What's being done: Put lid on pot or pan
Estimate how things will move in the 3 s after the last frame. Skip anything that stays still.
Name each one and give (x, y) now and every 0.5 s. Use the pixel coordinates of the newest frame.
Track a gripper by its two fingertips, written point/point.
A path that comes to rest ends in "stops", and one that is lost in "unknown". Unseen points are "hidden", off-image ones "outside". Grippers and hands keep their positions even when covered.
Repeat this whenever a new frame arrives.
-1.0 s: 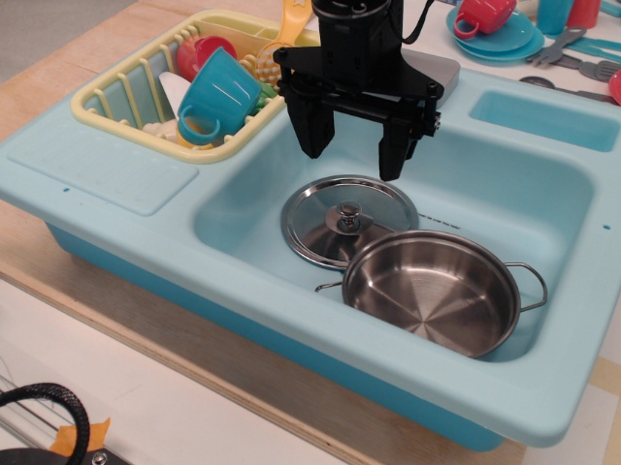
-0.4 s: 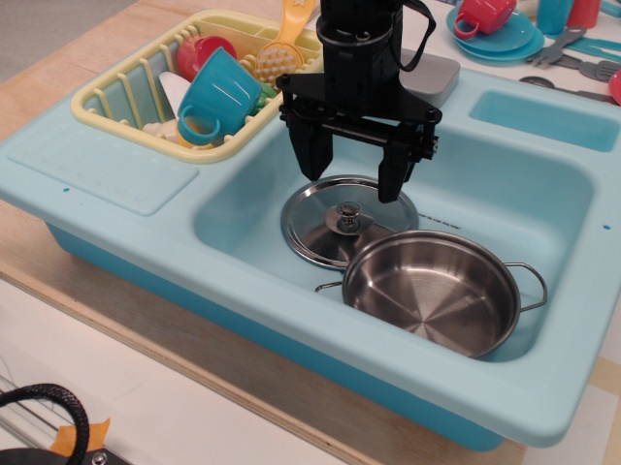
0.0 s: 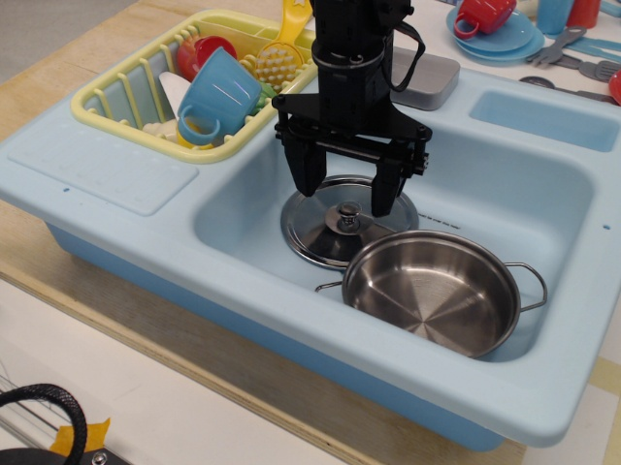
round steel lid: (349, 222) (349, 222) (349, 222) (349, 211) (362, 191) (388, 217) (413, 243)
black robot gripper: (308, 196)/(379, 216) (308, 210)/(373, 231) (333, 228)/(359, 233) (334, 217)/(359, 222) (346, 198)/(375, 202) (371, 225)/(402, 229) (395, 252)/(428, 256)

